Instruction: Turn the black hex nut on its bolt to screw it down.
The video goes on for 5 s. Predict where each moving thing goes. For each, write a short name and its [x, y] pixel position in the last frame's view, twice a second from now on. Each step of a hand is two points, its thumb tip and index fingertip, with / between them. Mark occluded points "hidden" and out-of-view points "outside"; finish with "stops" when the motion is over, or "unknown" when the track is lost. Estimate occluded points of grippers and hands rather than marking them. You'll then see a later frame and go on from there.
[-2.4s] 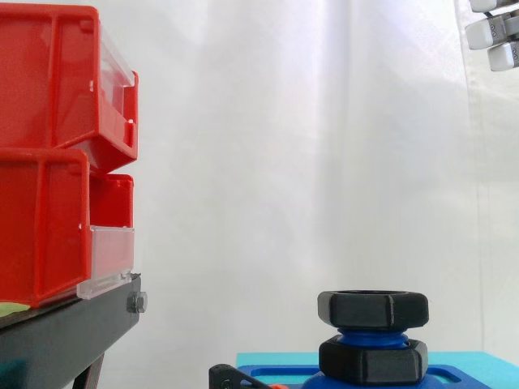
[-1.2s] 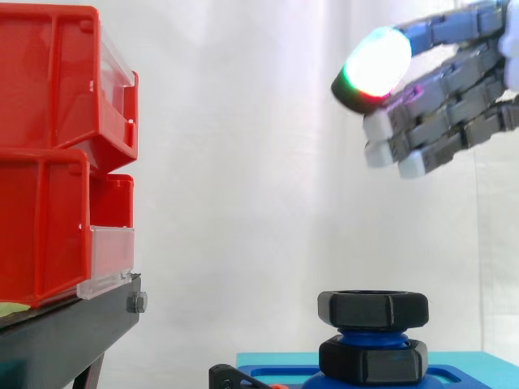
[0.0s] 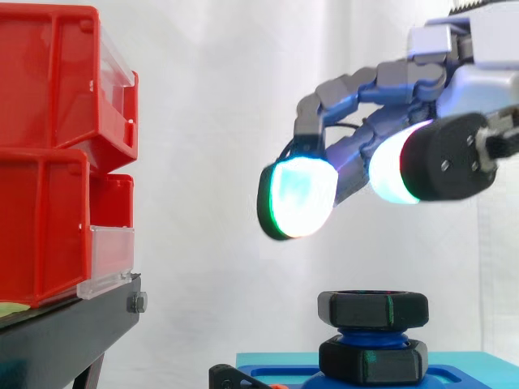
five-fingered robot hand: [373, 172]/[292, 235] [352, 201]/[280, 263] [313, 207]/[254, 282] [312, 238]/[263, 310] [317, 267]/[275, 330] [325, 292]/[288, 347] [330, 301]/[293, 350] [344, 240]/[300, 347] [341, 200]/[290, 323] [338, 179]/[273, 316] [335, 187]/[259, 340]

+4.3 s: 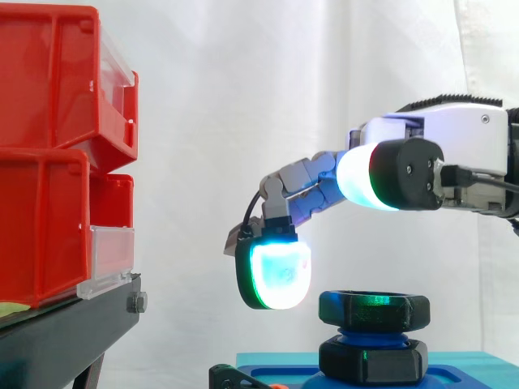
five-fingered robot hand: [339, 175]/[279, 306] [336, 184]/[265, 331] [334, 193]/[251, 355] [330, 179]/[260, 346] [340, 179]/[274, 340] [351, 198]/[287, 337] [361, 203]/[298, 326] [362, 191]/[302, 306] [335, 158]/[278, 285] [322, 163]/[264, 306] [342, 205]/[281, 346]

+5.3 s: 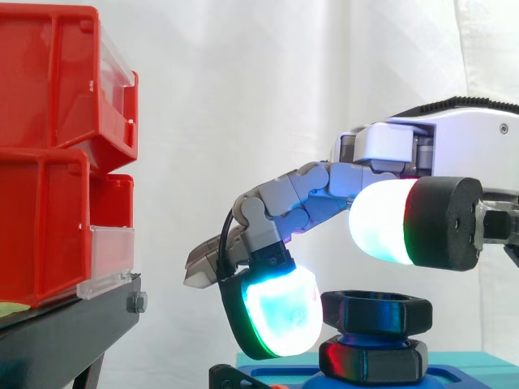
five-fingered robot hand: [350, 219]/[292, 352] [357, 220]/[301, 352] [370, 235]/[298, 353] [371, 210]/[300, 325] [346, 159]/[276, 286] [314, 165]/[243, 305] [347, 169]/[271, 323] [370, 174]/[289, 328] [370, 186]/[292, 328] [376, 219]/[300, 349] [384, 234]/[309, 354]

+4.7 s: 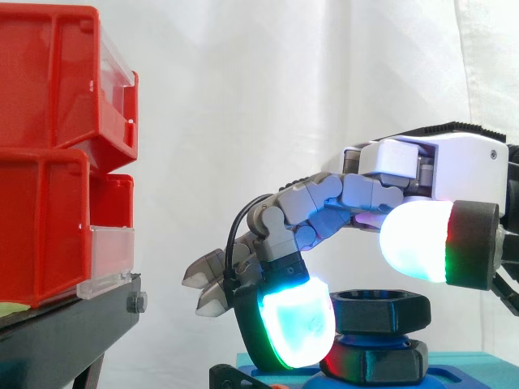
five-fingered robot hand: [382, 237]/[305, 363] [385, 232]/[311, 347] [388, 227]/[318, 331] [381, 206]/[312, 308] [357, 161]/[286, 272] [346, 170]/[276, 281] [344, 216]/[277, 319] [342, 262]/[277, 357] [345, 272]/[279, 368] [350, 269]/[282, 371] [358, 261]/[287, 363]

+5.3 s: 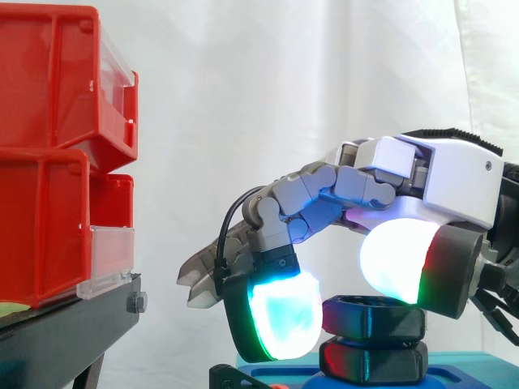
five-fingered robot hand: [362, 254]/[289, 356] [373, 248]/[294, 338] [385, 245]/[306, 329] [382, 214]/[307, 302] [367, 163]/[297, 260] [353, 169]/[274, 285] [367, 218]/[262, 336] [369, 238]/[263, 349] [373, 241]/[282, 344] [378, 246]/[300, 333] [388, 249]/[315, 325]

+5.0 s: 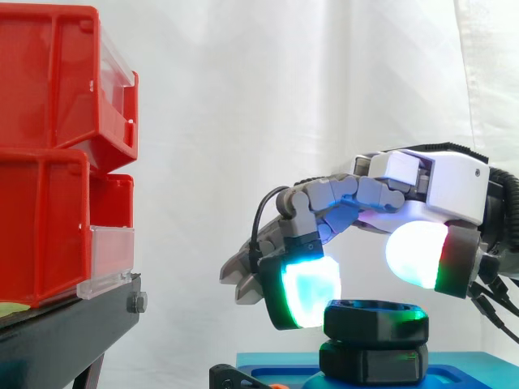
five-fingered robot hand: [388, 249]/[315, 325] [383, 209]/[313, 281] [344, 165]/[274, 247] [337, 200]/[268, 274] [338, 253]/[270, 315] [343, 291]/[274, 343] [361, 264]/[287, 314] [390, 284]/[273, 335] [419, 287]/[295, 345] [423, 283]/[311, 341] [421, 264]/[308, 337]

